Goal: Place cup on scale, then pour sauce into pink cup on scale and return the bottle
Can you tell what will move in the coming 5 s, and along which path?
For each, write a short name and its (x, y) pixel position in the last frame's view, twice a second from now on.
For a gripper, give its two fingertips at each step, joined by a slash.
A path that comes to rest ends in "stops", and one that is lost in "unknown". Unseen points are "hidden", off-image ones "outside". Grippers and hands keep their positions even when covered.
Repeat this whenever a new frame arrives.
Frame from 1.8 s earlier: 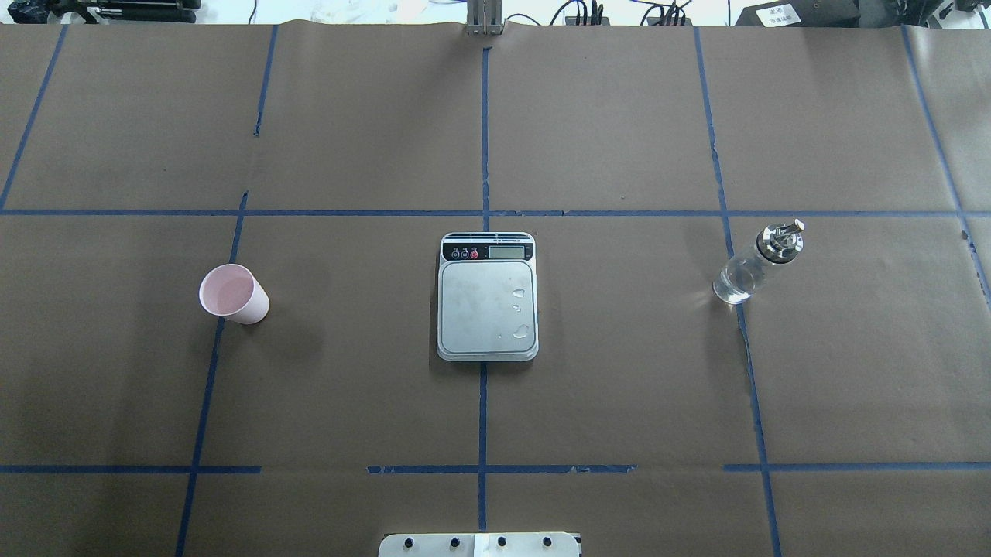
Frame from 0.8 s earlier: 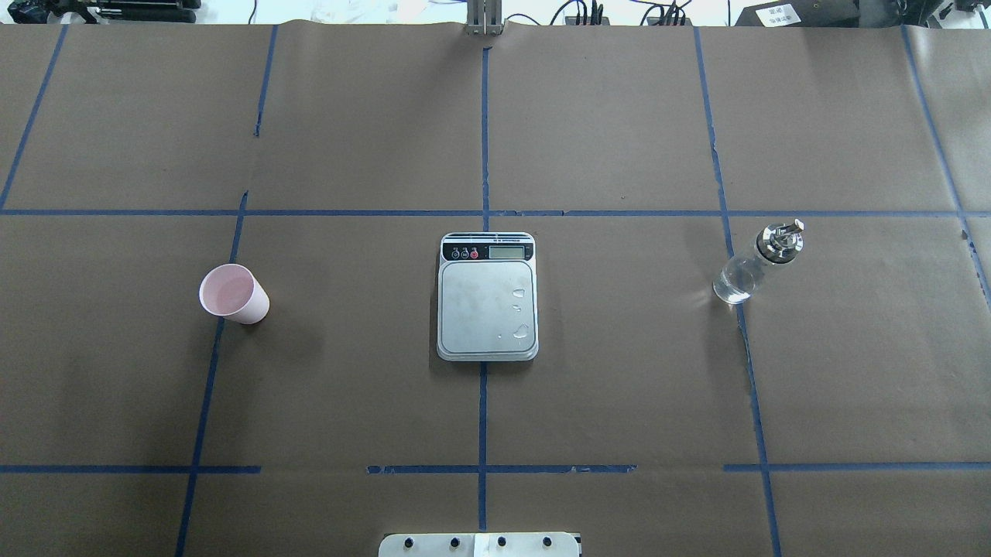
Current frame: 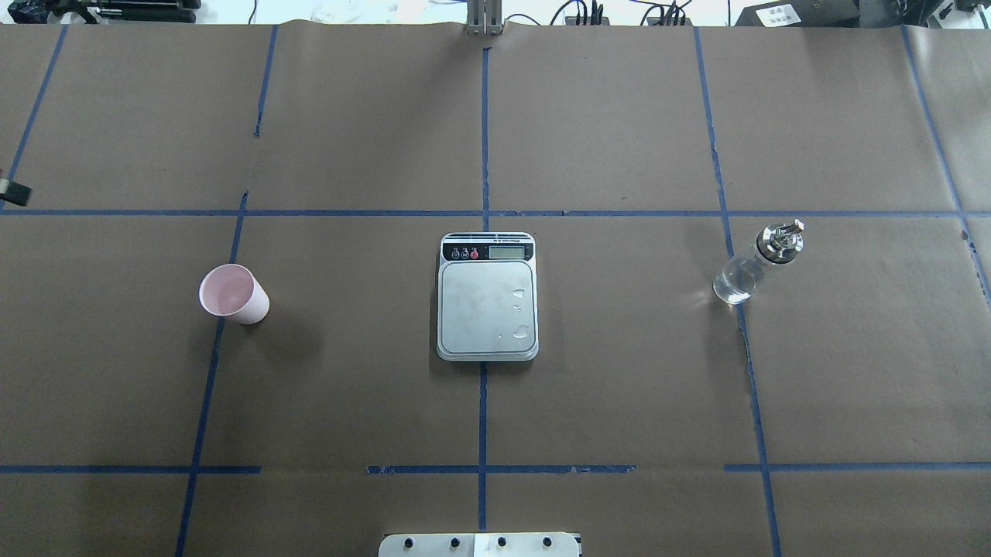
pink cup: (234, 294) (234, 294) (234, 294) (234, 294) (235, 295) (239, 299) (274, 288) (341, 272) (420, 276) (470, 281) (485, 284)
robot's left gripper: outside/(21, 186) (107, 227)/(168, 216) (162, 278)/(222, 263) (173, 290)/(232, 277) (182, 301)/(237, 290) (216, 302)/(221, 301) (240, 295)/(243, 295) (323, 267)/(326, 267) (413, 272)/(415, 271) (450, 290)/(453, 289) (464, 290)/(466, 289)

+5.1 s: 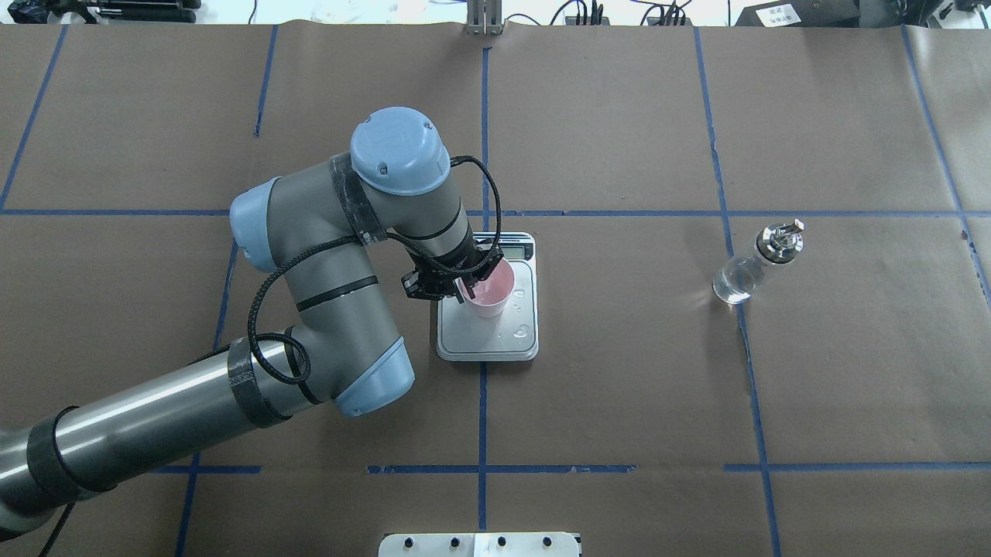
robot's left gripper: (464, 291)/(467, 289) (444, 293)/(488, 275) (413, 286)/(474, 263) (371, 260)/(437, 236) (291, 239)/(361, 222) (208, 218)/(278, 213) (117, 201)/(188, 211) (33, 176)/(104, 197) outside/(46, 177) outside/(35, 168) outside/(32, 165)
robot's right gripper: outside outside (977, 237)/outside (904, 275)/(976, 289) (822, 317)/(892, 327) (766, 339)/(828, 343) (762, 327)/(823, 323) (750, 319)/(812, 311) (737, 297)/(797, 289) (737, 280)/(796, 271) (726, 268)/(785, 259)

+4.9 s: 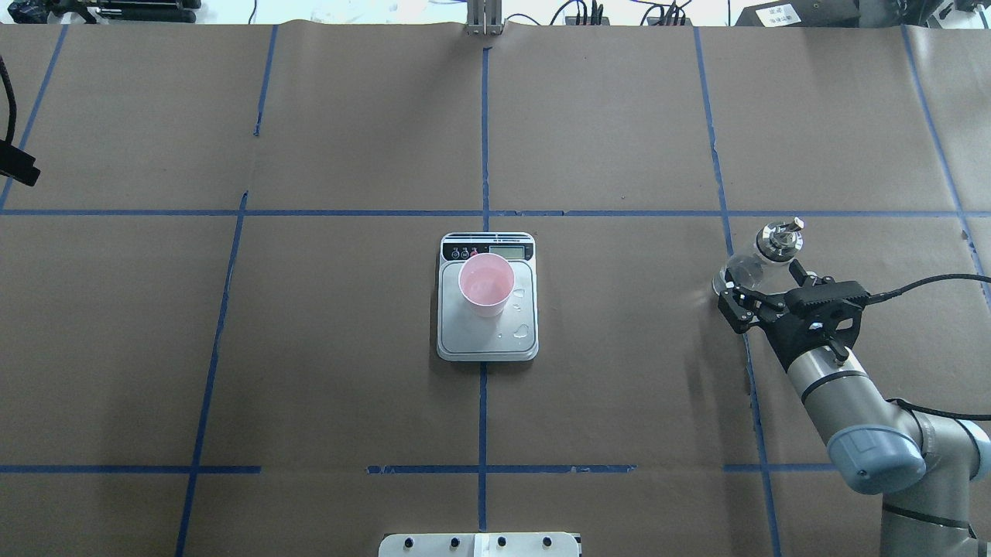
clear glass bottle with metal spout: (757, 265) (757, 265) (758, 263) (754, 248) (732, 222) (702, 192) (673, 162) (656, 177) (638, 194) (621, 209) (610, 219)
robot's left gripper: outside/(32, 166) outside/(32, 162) outside/(32, 161) outside/(32, 161) outside outside outside outside outside outside outside
robot's right gripper: (728, 268)/(787, 260) (723, 263)/(781, 255) (723, 258)/(779, 251) (721, 229)/(763, 221) (716, 204)/(760, 193) (699, 188)/(744, 171) (659, 156)/(705, 136) (640, 174)/(683, 150) (624, 190)/(661, 164) (611, 209)/(641, 183) (598, 216)/(620, 193)

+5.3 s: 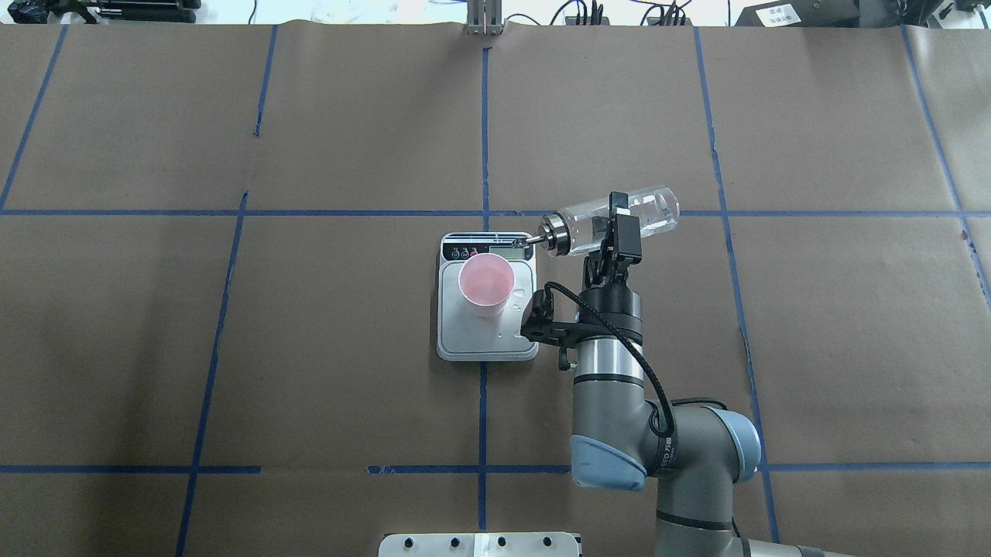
robot's right gripper: (602, 216)/(617, 192) (606, 216)/(615, 193) (610, 215)/(613, 193) (606, 213)/(606, 191) (604, 211)/(604, 189) (605, 211)/(604, 189) (604, 212)/(604, 191) (600, 216)/(604, 194) (592, 222)/(604, 199) (583, 226)/(609, 202) (581, 221)/(621, 202)

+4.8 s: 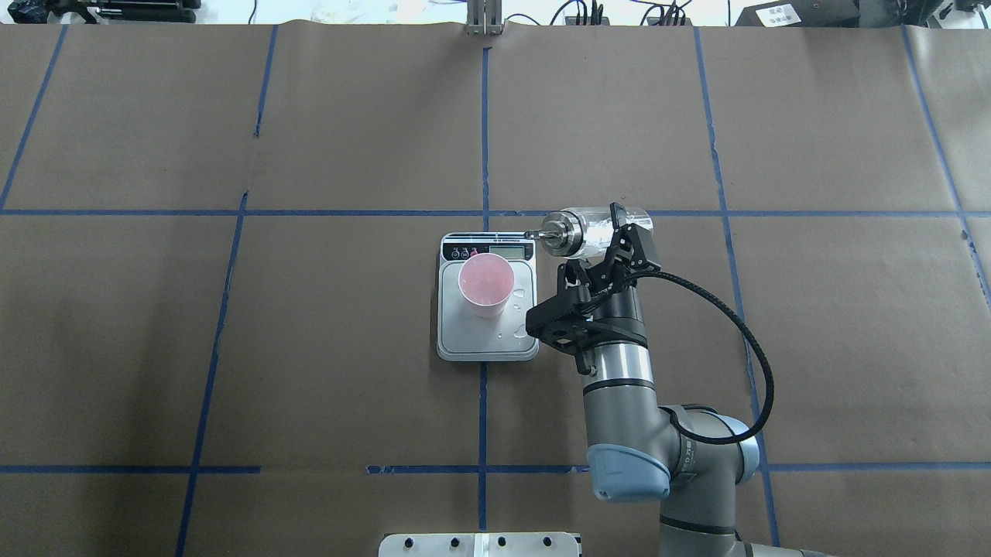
clear glass bottle with metal spout: (598, 234) (648, 209) (697, 192) (735, 210) (757, 224) (755, 235) (754, 246) (754, 251) (754, 257) (754, 261) (759, 266)
robot's right gripper: (579, 226)/(615, 204) (602, 205)/(647, 189) (672, 181)/(718, 173) (698, 194)/(741, 194) (743, 215)/(787, 215) (743, 225)/(787, 224) (730, 240)/(773, 239) (727, 245)/(769, 243) (725, 247)/(768, 245) (723, 248)/(773, 246) (718, 265)/(779, 262)

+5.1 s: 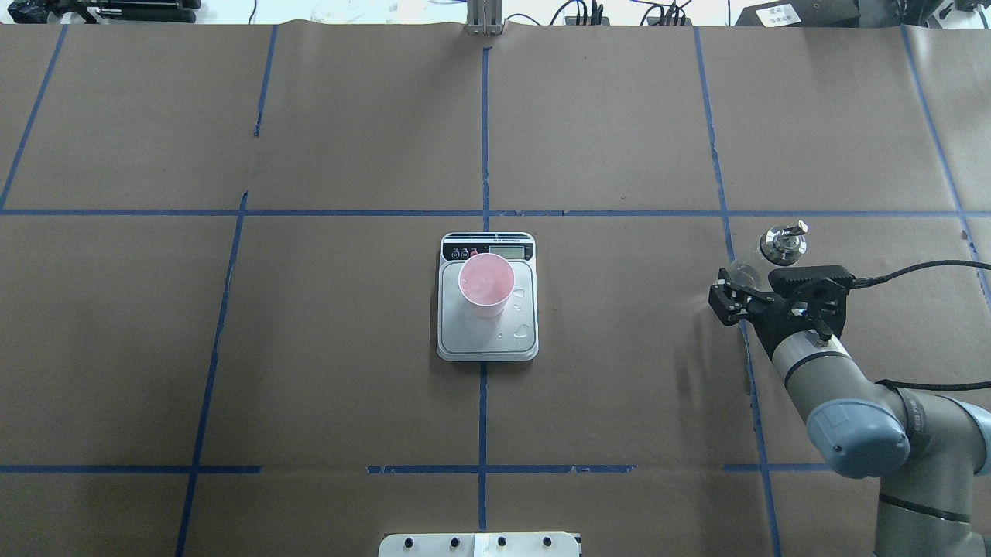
robot's right gripper: (722, 271)/(783, 267) (749, 309)/(810, 303) (787, 323)/(860, 313) (822, 303)/(910, 292) (834, 235)/(926, 215) (918, 170)/outside outside outside outside outside outside

